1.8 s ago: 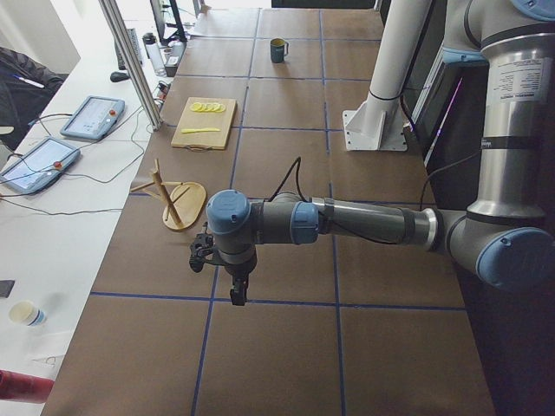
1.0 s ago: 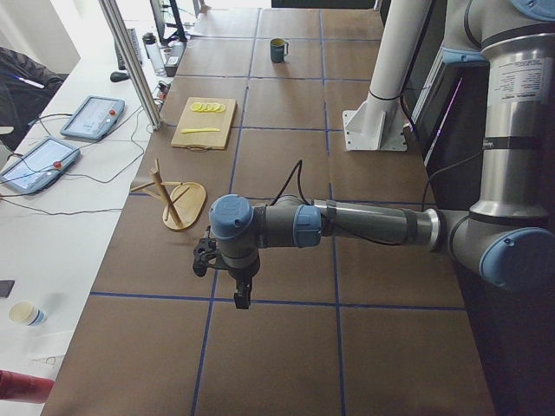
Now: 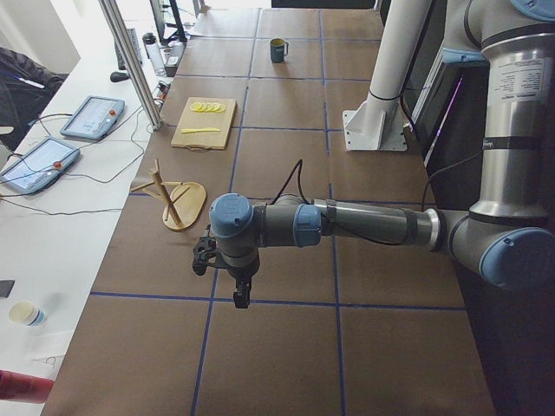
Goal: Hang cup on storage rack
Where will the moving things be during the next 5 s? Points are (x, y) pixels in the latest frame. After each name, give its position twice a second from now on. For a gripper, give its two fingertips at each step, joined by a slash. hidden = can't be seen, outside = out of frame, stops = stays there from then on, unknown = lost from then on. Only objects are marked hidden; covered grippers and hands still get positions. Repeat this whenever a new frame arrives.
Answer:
dark teal mug: (278, 50) (278, 50) (278, 50) (278, 50) (278, 50) (278, 50) (276, 49) (271, 47) (266, 45) (266, 67) (268, 90)
robot's right gripper: (281, 3)/outside (279, 2)/outside (276, 9)/(277, 4) (273, 31)/(274, 24) (274, 41)/(275, 34) (276, 44)/(277, 37) (276, 44)/(277, 41) (276, 41)/(276, 41) (267, 38)/(267, 37) (266, 56)/(266, 56) (276, 85)/(277, 85)

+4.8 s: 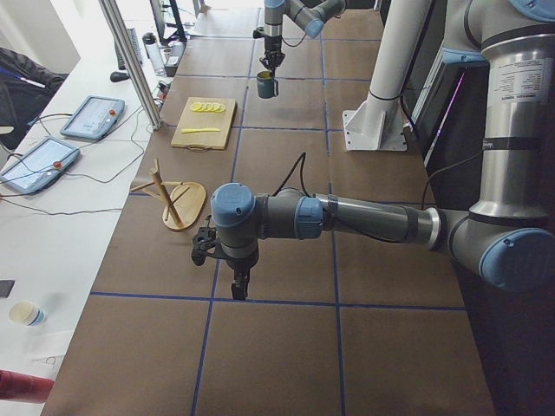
dark teal mug: (266, 85) (271, 99) (276, 112) (279, 117) stops
robot's left gripper: (243, 295)/(249, 263) (244, 295)/(249, 264) (244, 295)/(249, 264) (244, 295)/(249, 264) (244, 295)/(249, 264) (244, 294)/(249, 263) (243, 270)/(251, 240) (252, 209)/(265, 186) (254, 159)/(268, 141) (263, 138)/(276, 121) (274, 133)/(288, 120)
robot's right gripper: (271, 76)/(272, 76) (283, 96)/(283, 95) (285, 108)/(285, 108) (285, 111)/(286, 111) (286, 112)/(288, 112) (280, 111)/(295, 107) (269, 96)/(285, 91) (253, 65)/(268, 59) (251, 46)/(260, 38) (257, 34)/(258, 25) (262, 27)/(261, 19)

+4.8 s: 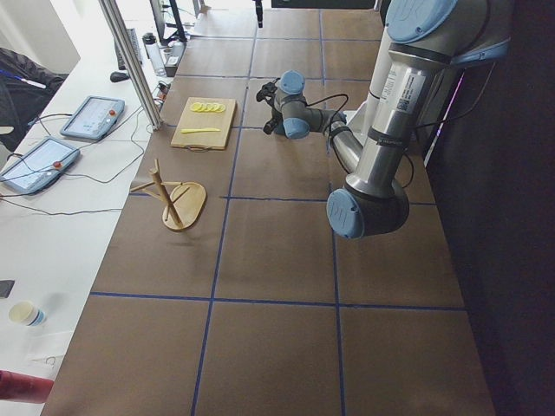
dark teal mug: (281, 119) (281, 119) (281, 119) (281, 119) (281, 119) (279, 117) (276, 114) (270, 111) (247, 105) (225, 102) (206, 103)
robot's left gripper: (269, 133)/(282, 119) (283, 136)/(296, 124) (285, 135)/(298, 125) (284, 134)/(297, 124) (286, 132)/(294, 126) (284, 131)/(291, 125) (283, 130)/(287, 127) (277, 120)/(280, 118) (256, 113)/(259, 110) (239, 110)/(240, 106) (223, 106)/(223, 101)
robot's right gripper: (261, 29)/(260, 21) (263, 27)/(262, 19) (263, 27)/(262, 19) (263, 27)/(262, 19) (263, 27)/(262, 19) (263, 27)/(263, 19) (263, 27)/(263, 19) (263, 27)/(263, 19) (262, 22)/(261, 14) (266, 11)/(264, 3) (269, 7)/outside

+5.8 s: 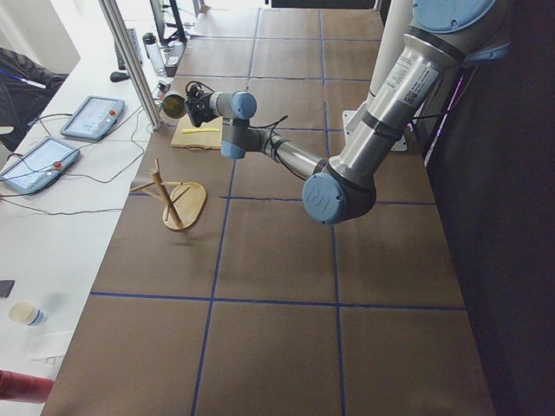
dark teal mug: (174, 105) (165, 115) (155, 124) (148, 133) (149, 136) (151, 139) (152, 146) (153, 153) (155, 157) (156, 160) (159, 162)
robot's left gripper: (190, 106)/(188, 101) (178, 111)/(175, 106) (168, 119)/(164, 116) (161, 127)/(158, 124) (164, 128)/(160, 125) (165, 131)/(162, 128) (167, 141)/(163, 139) (167, 144)/(164, 142) (168, 148)/(164, 146) stops

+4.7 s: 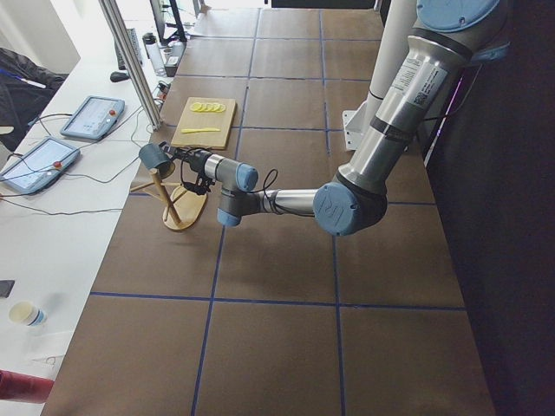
robot's left gripper: (170, 151)/(166, 149) (172, 149)/(168, 148) (175, 154)/(171, 152) (176, 155)/(172, 154) (179, 156)/(169, 154) (182, 157)/(168, 155) (188, 156)/(170, 153) (204, 156)/(185, 152) (191, 158)/(167, 148) (197, 192)/(179, 168) (200, 222)/(193, 190)

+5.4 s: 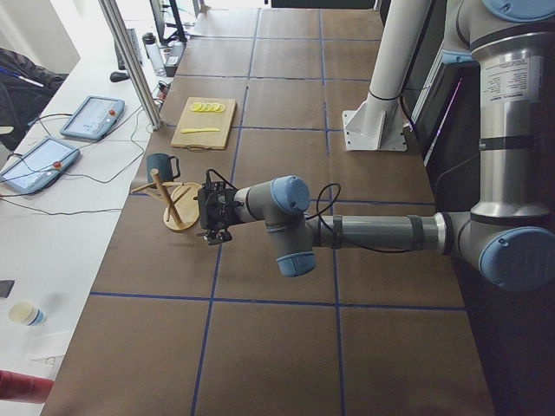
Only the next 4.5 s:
robot's left gripper: (199, 234)/(196, 201) (213, 268)/(215, 236) (228, 305)/(235, 272) (247, 317)/(255, 285) (253, 315)/(261, 283) stops
robot's right gripper: (267, 5)/outside (267, 5)/outside (267, 5)/outside (268, 4)/outside (270, 5)/outside (274, 5)/outside (275, 7)/outside (276, 9)/(275, 2) (276, 5)/outside (275, 2)/outside

